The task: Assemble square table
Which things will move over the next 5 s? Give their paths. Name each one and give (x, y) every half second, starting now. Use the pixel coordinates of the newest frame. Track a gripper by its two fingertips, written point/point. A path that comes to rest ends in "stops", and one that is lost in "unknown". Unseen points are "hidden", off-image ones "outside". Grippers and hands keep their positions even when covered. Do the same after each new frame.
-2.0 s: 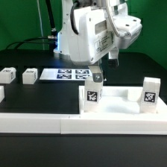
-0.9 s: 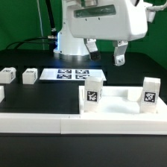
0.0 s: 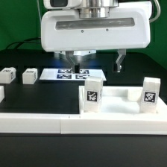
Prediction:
white square tabletop: (120, 104) (120, 104) (120, 104) (119, 104) (119, 104) (117, 104) (106, 101) (98, 96) (90, 94) (84, 94) (82, 96)
gripper: (80, 72)/(112, 71) (68, 91)/(97, 91) (66, 102)/(94, 104) (75, 103)/(84, 103) (78, 102)/(81, 103) (78, 102)/(81, 103) (66, 103)/(69, 103) (66, 104)/(69, 103) (66, 105)/(67, 104) (80, 108)/(80, 107) (82, 109)/(81, 107)

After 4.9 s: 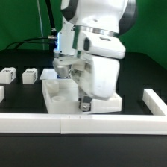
white square tabletop: (79, 95) (91, 99) (85, 98) (78, 96) (72, 99) (76, 99) (79, 100) (80, 99) (98, 101) (110, 99) (107, 101)
gripper: (78, 108)/(78, 107) (110, 114)/(108, 113) (105, 112)/(102, 111) (112, 110)/(109, 108) (108, 109)/(105, 108) (110, 109)/(107, 109) (116, 109)/(113, 108) (115, 110)/(112, 109) (126, 110)/(122, 110) (144, 108)/(140, 108) (136, 105)/(133, 104)

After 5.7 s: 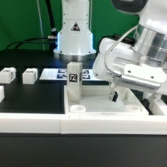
gripper: (142, 108)/(115, 102) (142, 107)/(115, 101) (111, 64)/(81, 52) (59, 58)/(33, 44) (59, 59)/(38, 45) (28, 52)/(29, 42) (22, 53)/(33, 45) (10, 53)/(36, 53) (14, 58)/(41, 58) (16, 63)/(42, 61) (19, 67)/(44, 65)

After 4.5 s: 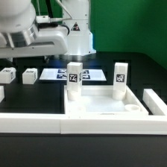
white table leg: (30, 76) (30, 76) (30, 76) (30, 76) (30, 76) (32, 76) (32, 76) (30, 70) (25, 44) (20, 38) (31, 27)
gripper: (16, 63)/(42, 61) (19, 67)/(44, 65) (22, 69)/(44, 67) (17, 75)/(39, 72) (21, 75)/(38, 73) (25, 74)/(35, 73) (26, 74)/(36, 72) (24, 75)/(34, 73) (19, 45)/(31, 43) (13, 31)/(26, 30) (45, 20)/(59, 18)

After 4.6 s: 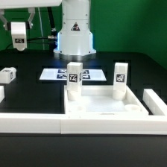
white square tabletop: (103, 103) (103, 103) (103, 103) (103, 103) (103, 103) (103, 103) (103, 103) (103, 103) (103, 103) (105, 102) (112, 101)
white table leg: (19, 36) (33, 25) (48, 14) (79, 22) (111, 30) (127, 56) (137, 81) (136, 84) (134, 86) (135, 88) (141, 88)
gripper: (13, 30)/(26, 29) (48, 16)/(63, 14) (40, 3)/(56, 4) (107, 17)/(124, 15) (108, 21)/(125, 19) (109, 59)/(124, 59) (129, 71)/(144, 70) (127, 70)/(142, 69) (123, 75)/(138, 75) (126, 77)/(141, 76) (125, 81)/(140, 80)

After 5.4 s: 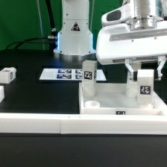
gripper: (138, 80)/(153, 80) (139, 81)/(153, 80) (137, 81)/(153, 80) (129, 83)/(161, 81) (128, 83)/(161, 81) (136, 77)/outside (136, 61)/outside (123, 57)/(157, 55) (126, 59)/(162, 59) (129, 75)/(163, 77) (132, 79)/(160, 80)

